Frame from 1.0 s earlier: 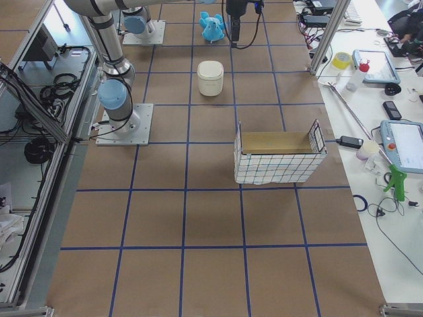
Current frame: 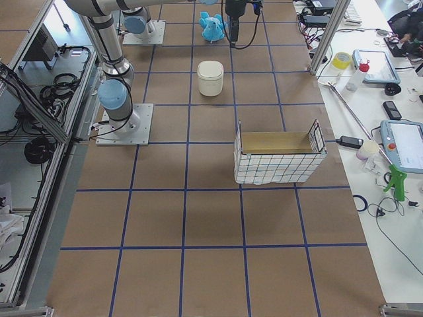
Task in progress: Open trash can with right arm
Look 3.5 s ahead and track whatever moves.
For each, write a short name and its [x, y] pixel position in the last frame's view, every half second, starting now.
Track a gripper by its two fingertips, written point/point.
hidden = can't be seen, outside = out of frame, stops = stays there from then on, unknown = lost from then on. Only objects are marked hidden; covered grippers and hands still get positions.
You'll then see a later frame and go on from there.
black robot gripper: [233, 47]/[233, 46] [222, 55]/[222, 54] [212, 63]/[212, 62] [209, 68]/[209, 66] [208, 71]/[208, 69] [213, 65]/[213, 63] [222, 58]/[222, 57] [230, 52]/[230, 50]

